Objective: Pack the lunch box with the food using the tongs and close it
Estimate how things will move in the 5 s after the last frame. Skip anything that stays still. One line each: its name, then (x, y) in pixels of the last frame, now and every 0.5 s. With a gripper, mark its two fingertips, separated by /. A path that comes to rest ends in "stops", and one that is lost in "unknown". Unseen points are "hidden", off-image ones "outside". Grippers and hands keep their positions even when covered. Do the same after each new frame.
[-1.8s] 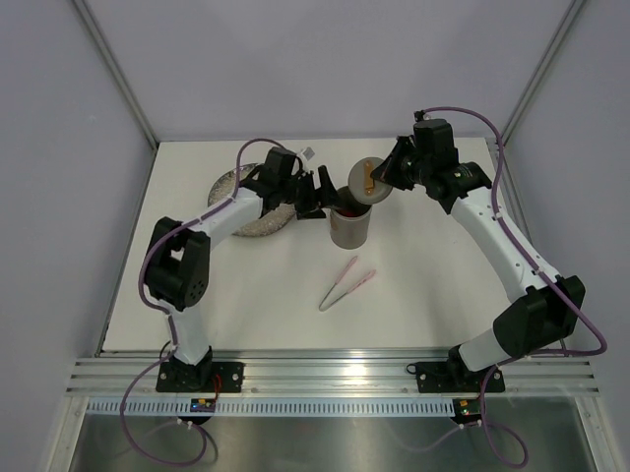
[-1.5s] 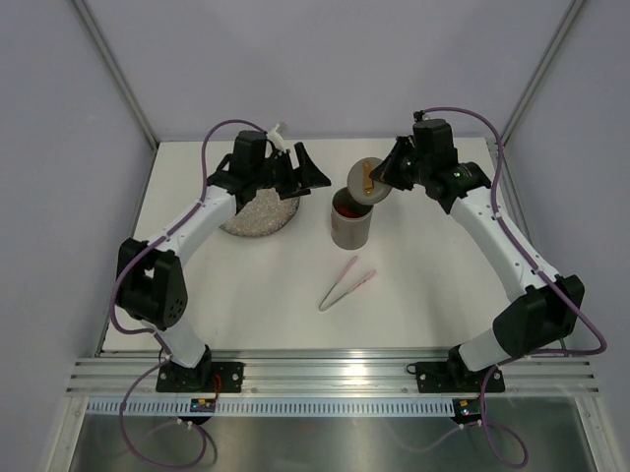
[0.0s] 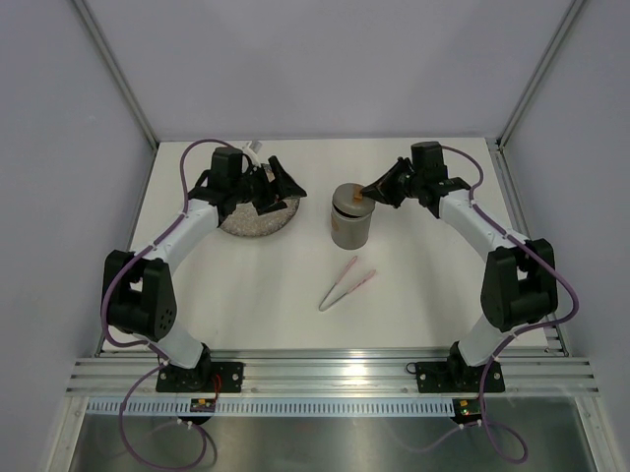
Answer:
right gripper: (360, 191)/(362, 195) (358, 191)/(360, 195) (356, 192)/(358, 196) (355, 192)/(358, 196) (353, 192)/(356, 196) (352, 192)/(355, 196) (350, 191)/(353, 196) (350, 189)/(352, 194) (343, 179)/(346, 184) (334, 183)/(340, 187) (335, 186)/(341, 190)

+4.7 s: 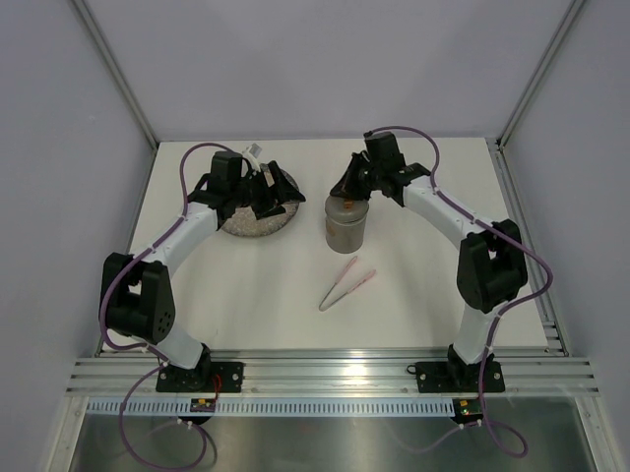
left gripper: (305, 201)/(285, 211) (305, 201)/(285, 211) (312, 195)/(291, 205) (324, 186)/(302, 196) (331, 188)/(309, 197) (335, 189)/(313, 197) (323, 184)/(300, 193) (313, 185)/(291, 196) stops
right gripper: (330, 192)/(337, 196) (340, 181)/(345, 185) (344, 180)/(348, 185) (347, 185)/(352, 190) (349, 196)/(353, 201) (349, 201)/(354, 206) (344, 186)/(350, 191) (341, 187)/(348, 192) (331, 201)/(342, 205) (349, 165)/(355, 173) (350, 165)/(355, 173)

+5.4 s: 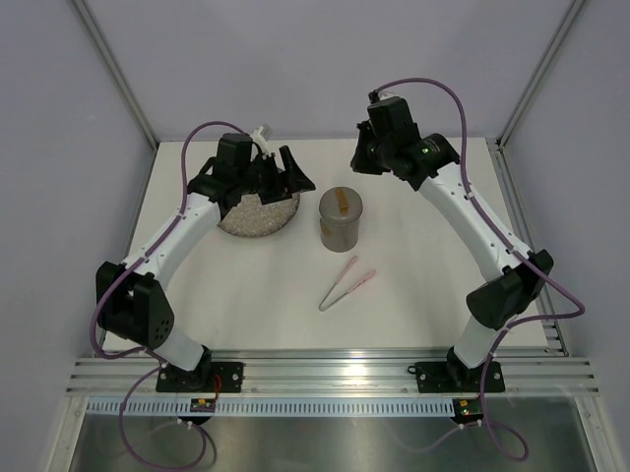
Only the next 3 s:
grey cylindrical lunch box: (340, 221) (336, 217) (334, 214) (333, 214) (333, 214) (328, 211) (328, 211)
grey lid with tan strap: (341, 204) (337, 200) (335, 197) (333, 197) (333, 197) (328, 194) (328, 194)
left gripper: (315, 189)/(292, 198) (314, 189)/(292, 199) (314, 190)/(291, 199) (313, 191)/(290, 200) (313, 191)/(290, 200) (307, 194)/(284, 204) (289, 202)/(267, 212)
right gripper: (350, 165)/(355, 172) (343, 173)/(347, 179) (340, 185)/(345, 190) (340, 190)/(345, 195) (340, 194)/(345, 198) (355, 198)/(361, 203) (390, 240)/(407, 246)

